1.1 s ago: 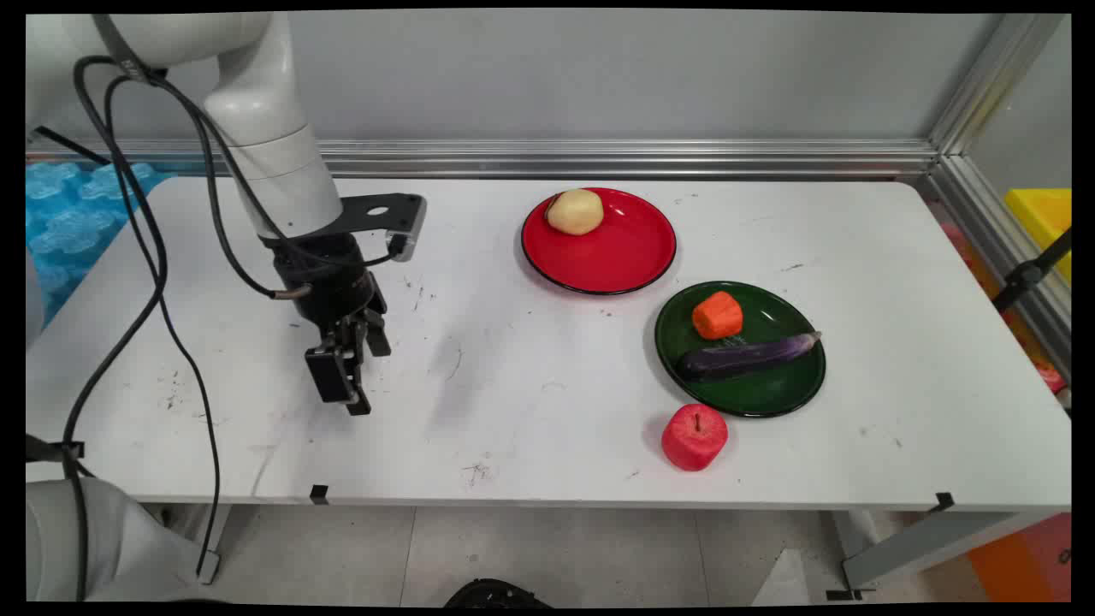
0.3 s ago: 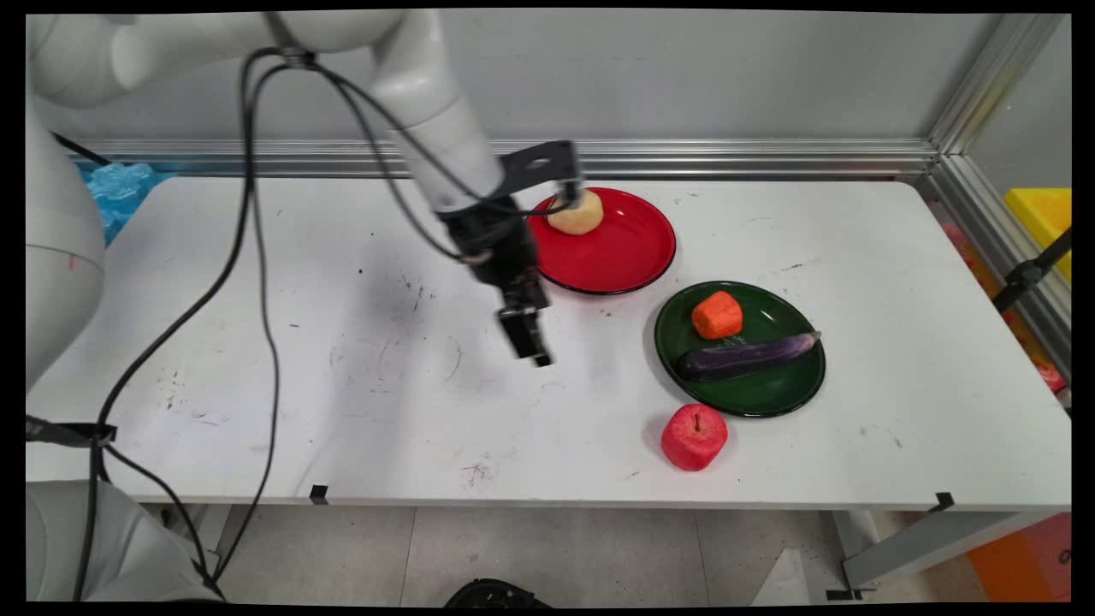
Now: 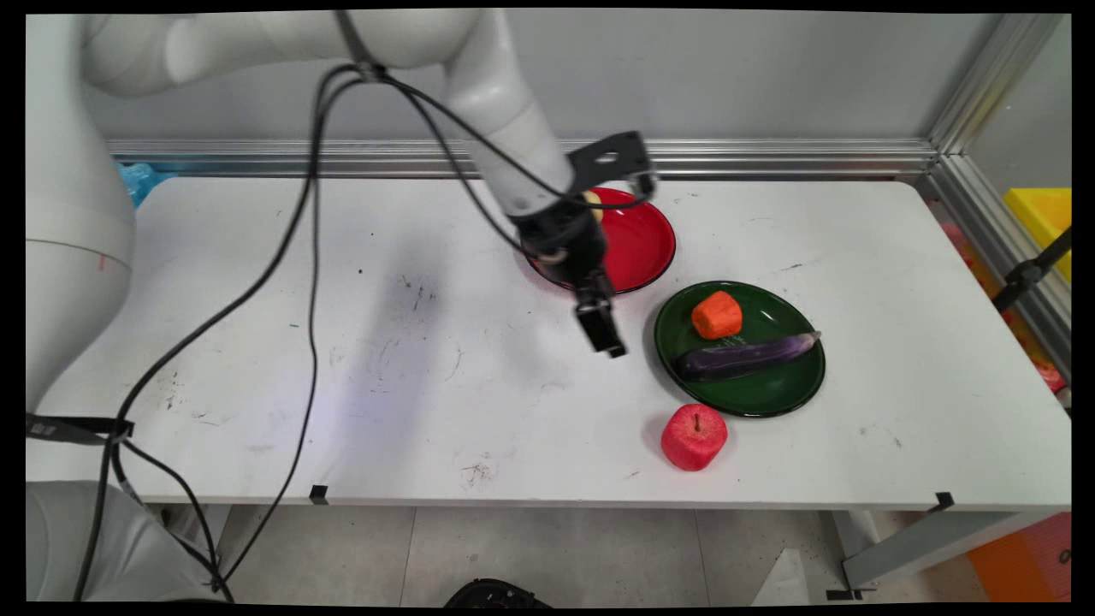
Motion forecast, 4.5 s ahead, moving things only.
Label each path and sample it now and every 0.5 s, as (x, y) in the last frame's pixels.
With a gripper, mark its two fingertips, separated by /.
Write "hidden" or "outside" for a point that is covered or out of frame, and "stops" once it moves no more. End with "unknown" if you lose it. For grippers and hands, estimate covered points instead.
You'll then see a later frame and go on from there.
purple eggplant: (746, 358) (746, 358) (746, 358) (755, 354) (765, 351) (770, 347) (727, 339) (636, 353) (567, 367) (548, 367)
black gripper: (618, 352)/(607, 303) (699, 366)/(686, 316) (732, 380)/(719, 332) (741, 373)/(729, 334) (750, 366)/(740, 337) (755, 359)/(746, 338) (707, 349)/(700, 329) (613, 361)/(611, 340) (542, 375)/(544, 354) (523, 377)/(528, 356)

